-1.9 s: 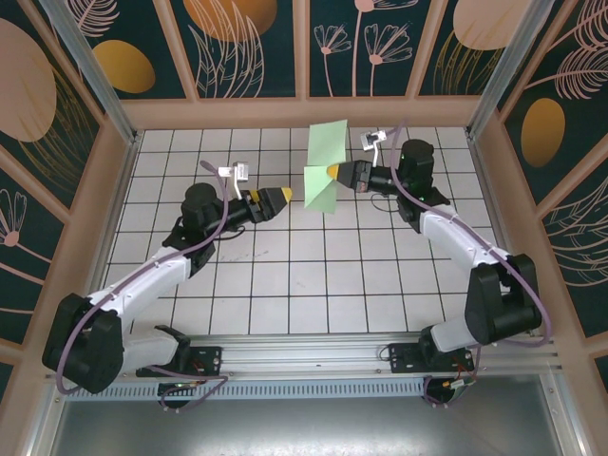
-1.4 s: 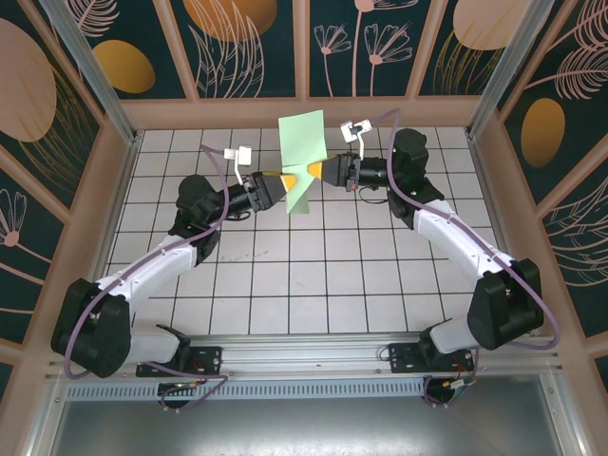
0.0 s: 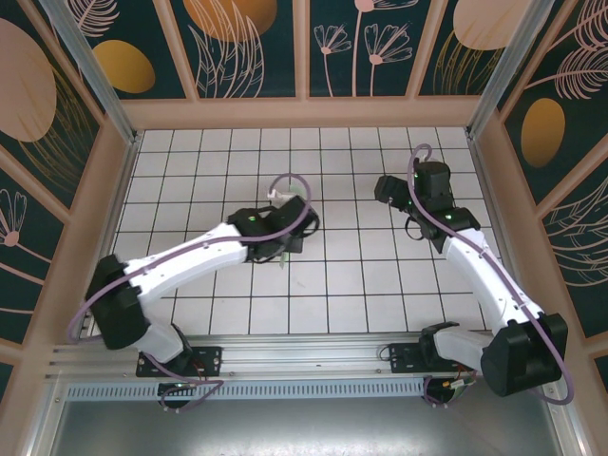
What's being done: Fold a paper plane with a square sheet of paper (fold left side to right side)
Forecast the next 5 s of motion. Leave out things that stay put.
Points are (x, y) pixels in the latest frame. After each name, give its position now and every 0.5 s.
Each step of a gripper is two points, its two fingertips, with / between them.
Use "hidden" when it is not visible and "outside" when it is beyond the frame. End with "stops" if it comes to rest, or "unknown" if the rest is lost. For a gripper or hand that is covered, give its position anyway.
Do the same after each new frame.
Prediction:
light green paper sheet: (291, 223) (292, 233) (294, 242) (298, 243) (301, 241) stops
robot's left gripper: (285, 233)/(285, 233) (279, 242)/(279, 242) (295, 248)/(295, 248) (306, 243)/(317, 246) (286, 218)/(306, 216) (262, 233)/(278, 226) (271, 241)/(284, 235) (278, 246)/(291, 239) (280, 249)/(296, 242) (281, 249)/(295, 243) (287, 250)/(300, 245)
robot's right gripper: (384, 185)/(414, 194) (388, 191)/(419, 201) (393, 192)/(425, 203) (388, 195)/(418, 205) (351, 209)/(368, 214) (310, 219)/(318, 221) stops

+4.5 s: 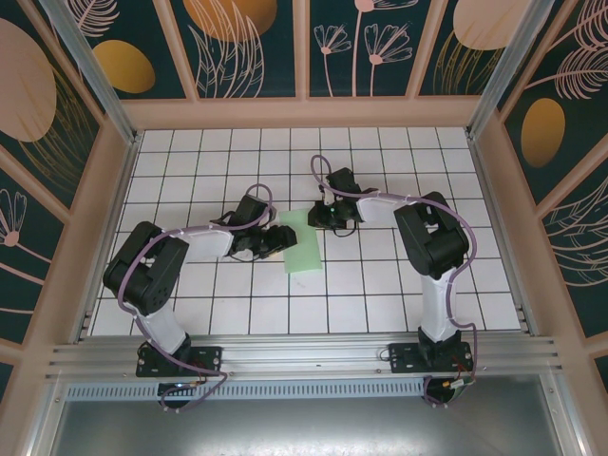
robot's left gripper: (281, 249)/(295, 243) (287, 250)/(300, 245) (287, 247)/(295, 243) (292, 243)/(293, 243) (293, 244)/(293, 244) (294, 245)/(294, 245) (294, 245)/(294, 245) (278, 244)/(287, 237) (286, 218)/(291, 215) (305, 223)/(309, 221) (304, 226)/(307, 224)
robot's right gripper: (310, 223)/(314, 224) (310, 223)/(314, 224) (310, 223)/(314, 224) (309, 221)/(322, 222) (305, 253)/(330, 239) (301, 283)/(321, 260) (299, 262)/(306, 254) (301, 260)/(301, 260) (298, 257)/(298, 257) (298, 261)/(299, 261) (306, 251)/(306, 251)

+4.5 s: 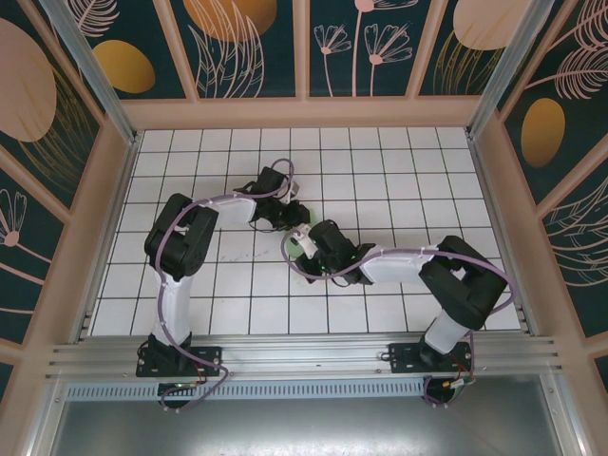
robot's left gripper: (304, 223)/(309, 221) (304, 226)/(307, 224) (304, 226)/(307, 225) (304, 226)/(307, 225) (304, 226)/(307, 225) (304, 226)/(307, 225) (304, 226)/(307, 225) (299, 219)/(306, 217) (289, 221)/(293, 220) (301, 241)/(304, 240) (298, 246)/(301, 245)
robot's right gripper: (298, 261)/(299, 261) (306, 251)/(306, 250) (312, 245)/(313, 245) stops

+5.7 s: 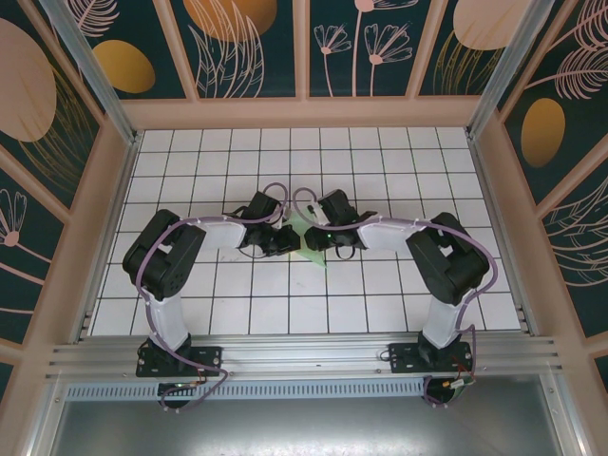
robot's left gripper: (297, 248)/(299, 248) (297, 249)/(299, 248) (297, 249)/(299, 248) (297, 249)/(299, 248) (296, 249)/(299, 248) (296, 249)/(299, 248) (296, 249)/(299, 248) (298, 240)/(301, 239) (313, 250)/(315, 250) (311, 258)/(312, 258) (311, 258)/(311, 258)
robot's right gripper: (309, 240)/(317, 237) (306, 241)/(309, 241) (309, 262)/(312, 262) (314, 262)/(317, 262) (317, 265)/(318, 265) (326, 273)/(326, 273) (321, 265)/(321, 265) stops

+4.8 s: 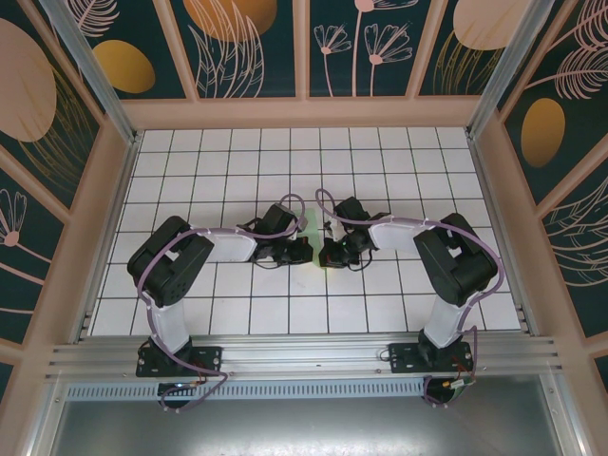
robot's left gripper: (311, 258)/(311, 258) (306, 255)/(306, 255) (291, 244)/(291, 244) (266, 233)/(270, 232) (273, 243)/(284, 238) (280, 250)/(291, 243) (285, 245)/(296, 239) (288, 241)/(297, 236) (294, 235)/(298, 232) stops
robot's right gripper: (322, 266)/(323, 266) (323, 266)/(323, 266) (323, 266)/(323, 266) (322, 263)/(326, 263) (314, 236)/(329, 235) (319, 239)/(319, 239) (320, 237)/(320, 237) (318, 232)/(332, 229) (304, 244)/(321, 235) (307, 253)/(322, 245) (310, 253)/(319, 248)

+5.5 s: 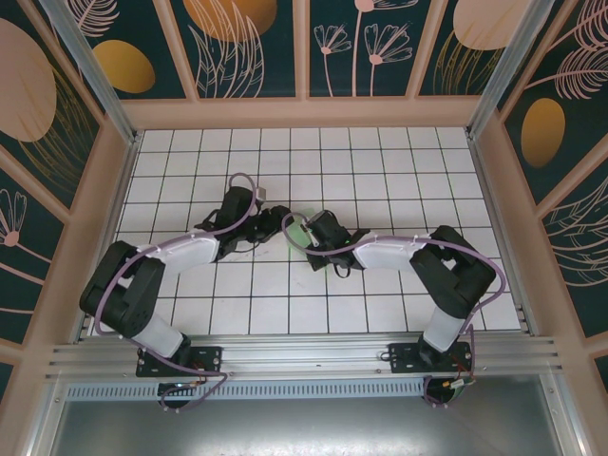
robot's left gripper: (281, 227)/(292, 219) (284, 242)/(293, 235) (292, 240)/(302, 234) (294, 238)/(303, 232) (293, 238)/(303, 232) (293, 238)/(303, 232) (293, 238)/(303, 232) (293, 238)/(303, 232) (293, 238)/(303, 232) (292, 237)/(303, 231) (295, 221)/(304, 217)

